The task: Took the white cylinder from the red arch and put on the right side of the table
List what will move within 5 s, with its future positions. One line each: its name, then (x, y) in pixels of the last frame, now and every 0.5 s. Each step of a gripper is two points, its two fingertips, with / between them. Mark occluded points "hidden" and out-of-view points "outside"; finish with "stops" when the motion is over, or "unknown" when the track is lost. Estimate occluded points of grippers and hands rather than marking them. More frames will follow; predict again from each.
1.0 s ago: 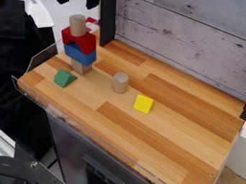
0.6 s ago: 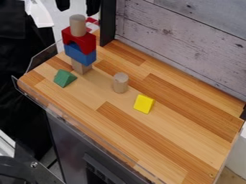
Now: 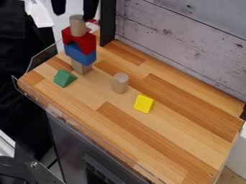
wooden cylinder: (78, 25) (78, 25) (77, 22) (84, 16) (115, 24) (129, 52) (147, 66) (157, 79) (168, 88) (168, 94) (168, 100)
black robot gripper: (60, 13)/(88, 19) (64, 26)/(88, 31) (66, 26)/(85, 30) (73, 21)/(92, 25) (105, 29)/(124, 33) (118, 56)/(136, 62) (135, 71)/(153, 78) (145, 82)/(162, 90) (156, 89)/(173, 99) (155, 95)/(172, 105) (155, 101)/(172, 111)

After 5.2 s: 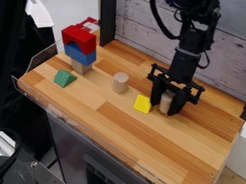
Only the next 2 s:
wooden cylinder: (168, 103) (169, 104) (171, 107) stops
black robot gripper: (155, 103)/(171, 113) (156, 104)/(172, 115) (156, 104)/(178, 118) (151, 89)/(177, 103) (136, 57)/(164, 67)

